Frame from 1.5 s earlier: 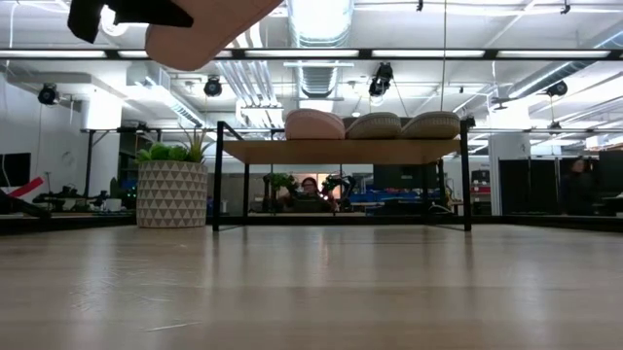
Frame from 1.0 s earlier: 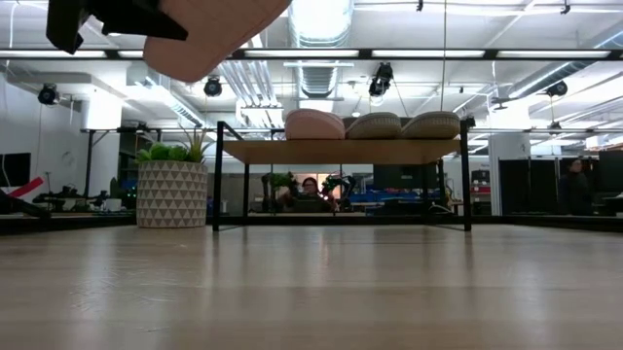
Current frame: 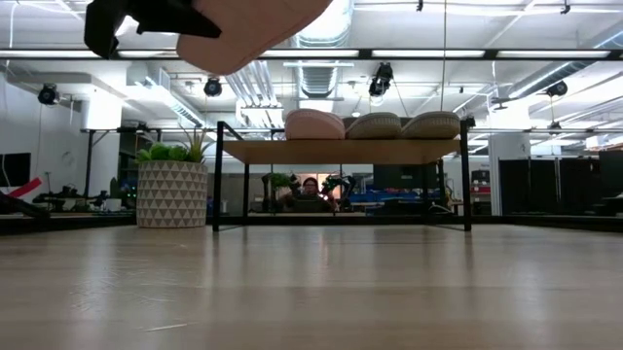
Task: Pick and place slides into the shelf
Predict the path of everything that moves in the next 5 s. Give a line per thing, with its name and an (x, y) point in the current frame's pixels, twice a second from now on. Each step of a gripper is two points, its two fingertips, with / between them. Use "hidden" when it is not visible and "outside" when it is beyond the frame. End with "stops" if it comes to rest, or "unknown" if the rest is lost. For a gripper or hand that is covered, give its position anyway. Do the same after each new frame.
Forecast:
pink slide sandal: (253, 15) (260, 12) (267, 10) (273, 20) (278, 30) (284, 41) (281, 41) (279, 39) (277, 33) (270, 30) (259, 55)
robot's left gripper: (220, 20)/(219, 27) (233, 10)/(232, 16) (238, 8)/(236, 13) outside/(235, 16) outside/(240, 2) outside/(265, 9) outside/(282, 18) outside/(289, 7) (289, 1)/(290, 3) outside (252, 24)/(251, 26)
robot's right gripper: outside outside outside outside (318, 10)/(318, 10) (301, 21)/(301, 21) (298, 14)/(298, 14) (297, 13)/(297, 13) (297, 12)/(297, 12) outside outside

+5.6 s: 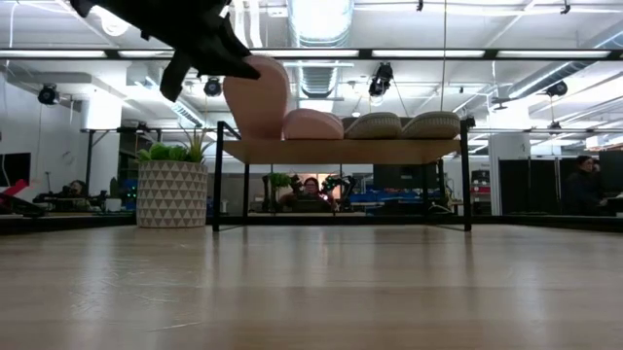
pink slide sandal: (257, 97) (261, 101) (255, 115) (256, 115) (255, 120) stops
robot's left gripper: (256, 66)/(256, 67) (257, 71)/(256, 73) (252, 96)/(251, 98) (255, 95)/(252, 103) (253, 96)/(249, 108) (247, 102)/(243, 109) (239, 41)/(232, 26) outside (169, 17)/(169, 17) (131, 22)/(131, 22) (137, 64)/(136, 64)
robot's right gripper: outside outside outside outside outside outside outside outside outside (391, 2)/(393, 2) (404, 5)/(404, 8)

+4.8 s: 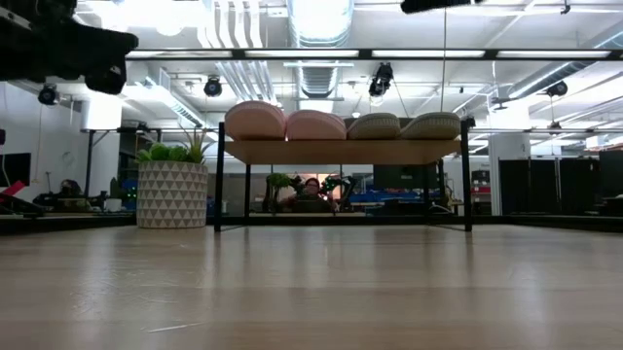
robot's left gripper: (134, 48)/(134, 48) (139, 72)/(139, 72) (144, 74)/(144, 74) (147, 91)/(147, 91) (147, 92)/(147, 92) (142, 92)/(142, 92) (141, 90)/(141, 90) stops
robot's right gripper: (401, 8)/(403, 9) (416, 36)/(415, 40) (408, 107)/(408, 107) (454, 89)/(454, 89) (478, 95)/(478, 95) (481, 107)/(481, 107) (480, 97)/(480, 97) (486, 87)/(486, 87) (486, 93)/(486, 93) stops

